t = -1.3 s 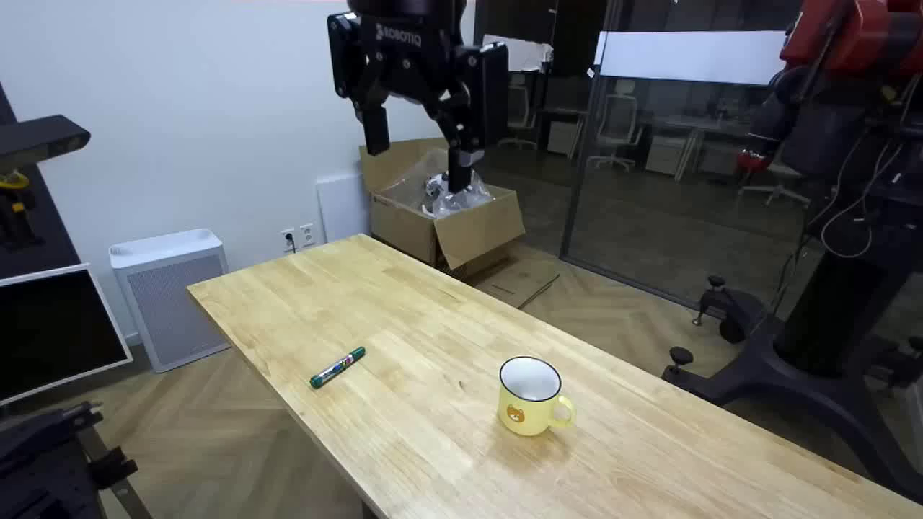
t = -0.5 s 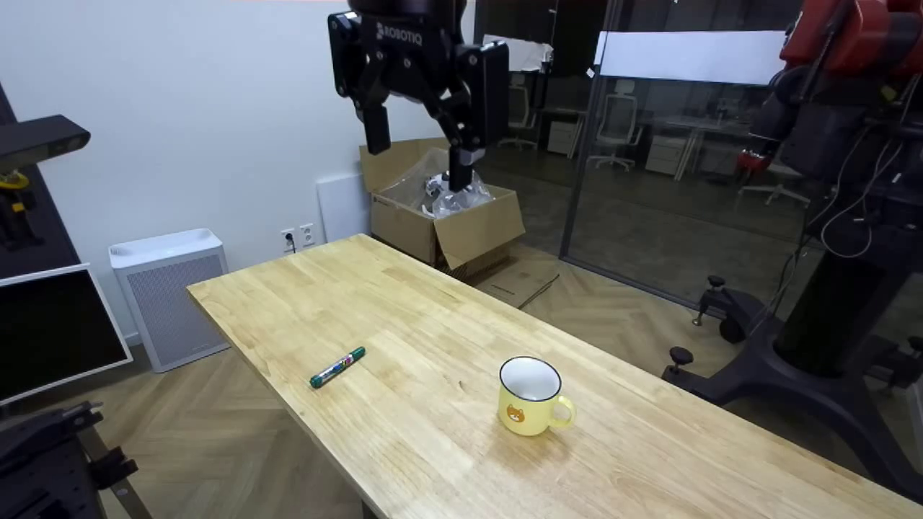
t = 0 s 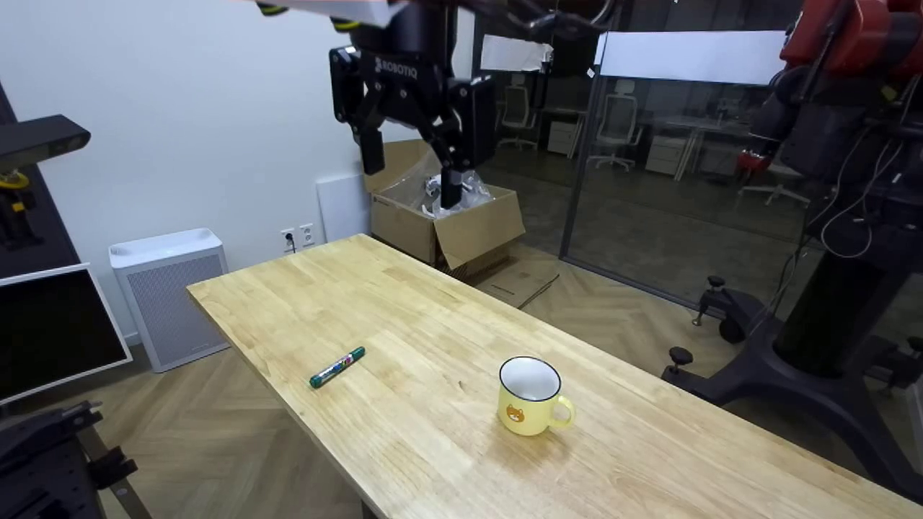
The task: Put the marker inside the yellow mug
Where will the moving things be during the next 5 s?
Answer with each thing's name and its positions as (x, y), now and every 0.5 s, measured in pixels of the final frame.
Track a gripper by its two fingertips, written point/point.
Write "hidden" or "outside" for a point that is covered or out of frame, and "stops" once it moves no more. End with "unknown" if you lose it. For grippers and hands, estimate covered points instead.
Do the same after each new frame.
gripper: (451, 201)/(380, 172) (436, 268)/(383, 251) (427, 290)/(383, 277) (425, 289)/(385, 274) (362, 318)/(331, 295) (367, 333)/(333, 315) (357, 350)/(321, 334) (349, 360)/(317, 345) (342, 365)/(328, 357) (338, 365)/(331, 360) (333, 366)/(325, 361)

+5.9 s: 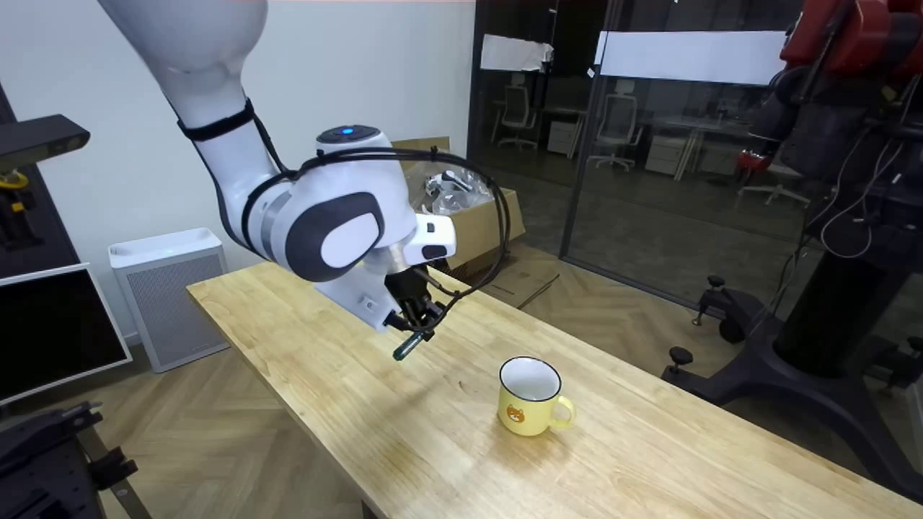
green marker: (418, 337) (430, 323) (450, 320) (482, 334) (513, 347) (543, 356) (548, 352) (547, 351) (548, 352) (552, 354) (564, 358)
gripper: (429, 335)/(421, 330) (435, 317)/(428, 309) (447, 326)/(441, 317) (448, 329)/(442, 320) (524, 354)/(517, 345) (557, 368)/(549, 359) (557, 356)/(550, 348) (557, 356)/(550, 349) (558, 356)/(551, 349) (560, 360)/(553, 353) (575, 363)/(568, 355)

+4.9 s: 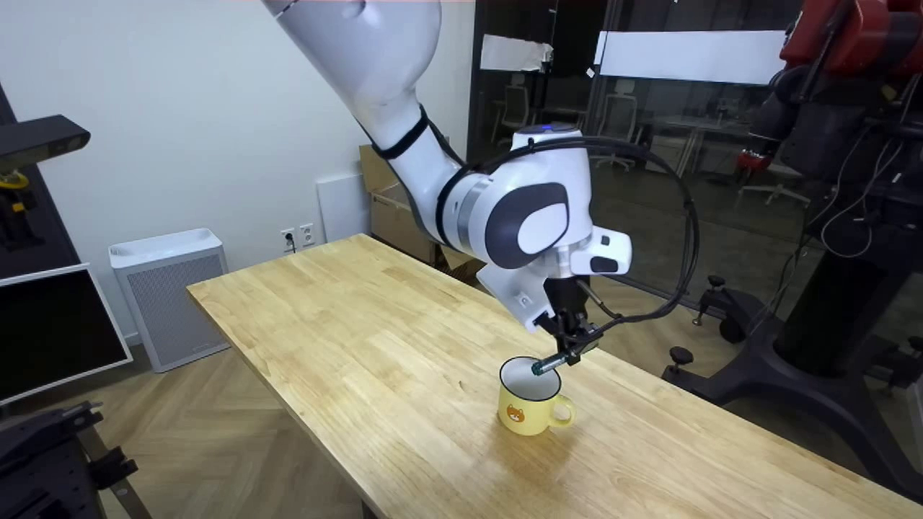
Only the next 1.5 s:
green marker: (565, 356) (559, 361) (547, 373) (536, 385)
gripper: (574, 361)/(566, 354) (568, 365)/(561, 358) (563, 363)/(555, 356) (565, 365)/(544, 343)

